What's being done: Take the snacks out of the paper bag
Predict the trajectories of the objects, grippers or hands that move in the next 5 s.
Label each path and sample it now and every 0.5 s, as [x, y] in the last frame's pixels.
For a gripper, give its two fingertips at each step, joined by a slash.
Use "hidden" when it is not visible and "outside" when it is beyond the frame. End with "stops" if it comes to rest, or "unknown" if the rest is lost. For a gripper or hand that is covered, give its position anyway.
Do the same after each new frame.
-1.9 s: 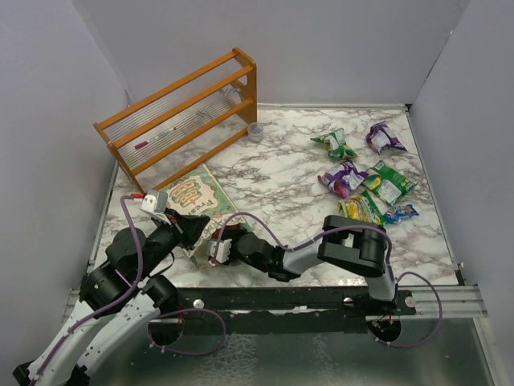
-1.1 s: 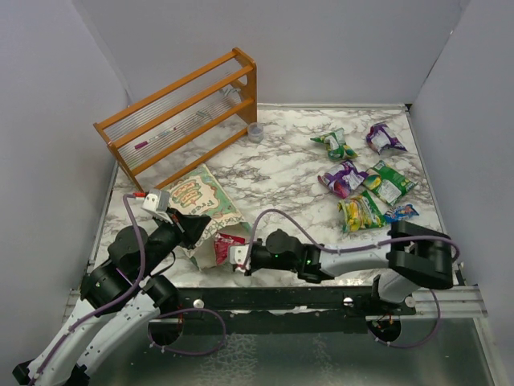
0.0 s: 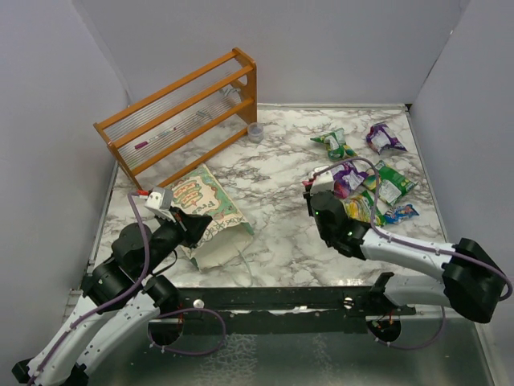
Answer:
green printed paper bag: [208, 216] [208, 216] [208, 216] [208, 216] [208, 216] [207, 216] [203, 212] [195, 204] [190, 200] [194, 204] [203, 216]
small red snack packet: [309, 188] hidden hidden [312, 200] stops
robot's right gripper: [311, 190]/[314, 190] [311, 196]/[314, 195] [299, 196]/[318, 192] [276, 234]/[289, 219] [234, 275]/[234, 253] [212, 253]/[211, 239] [206, 232]/[205, 217] [193, 220]/[191, 207] [193, 206]/[193, 203] [207, 215]/[207, 215] [215, 240]/[215, 240]

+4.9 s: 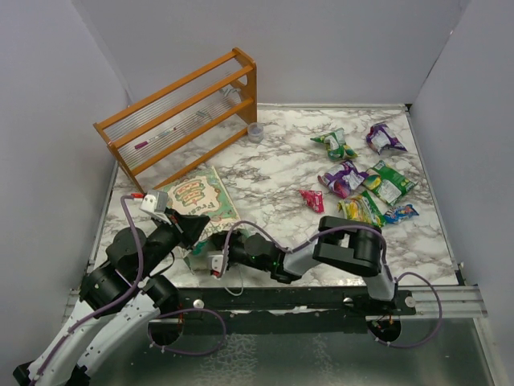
green printed paper bag: [202, 216] [208, 220] [206, 215] [206, 215] [206, 215] [206, 215] [206, 215] [207, 215] [222, 210] [239, 219] [222, 229]
small red snack packet: [312, 200] [312, 200] [312, 200] [312, 200] [312, 200] hidden [316, 179] stops
teal candy packet: [204, 244] [220, 248] [231, 254] [249, 247] [267, 222] [310, 202] [324, 213] [316, 211] stops
robot's left gripper: [209, 215]/[209, 215] [209, 215]/[209, 215] [209, 215]/[209, 215] [208, 215]/[208, 215] [208, 215]/[208, 215] [208, 214]/[208, 214] [209, 215]/[209, 215] [209, 215]/[209, 215] [233, 201]/[233, 201] [243, 176]/[243, 176] [200, 183]/[200, 183]
robot's right gripper: [211, 236]/[211, 236] [236, 244]/[236, 244] [250, 247]/[250, 247] [269, 243]/[269, 243] [289, 217]/[289, 217] [318, 202]/[318, 202] [325, 210]/[325, 210] [309, 210]/[328, 202] [296, 209]/[324, 201] [306, 201]/[336, 195] [305, 202]/[335, 194]

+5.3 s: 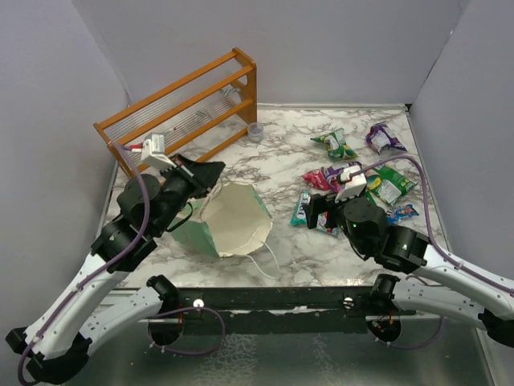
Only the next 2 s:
green printed paper bag: [222, 220] [276, 204] [266, 211] [257, 217] [239, 218]
robot's left gripper: [224, 163]/[224, 163] [258, 152]/[258, 152] [214, 191]/[214, 191] [201, 196]/[202, 195] [172, 198]/[180, 190]
robot's right gripper: [305, 202]/[334, 194] [309, 199]/[339, 192] [309, 199]/[339, 191] [298, 198]/[320, 179] [335, 181]/[361, 162]

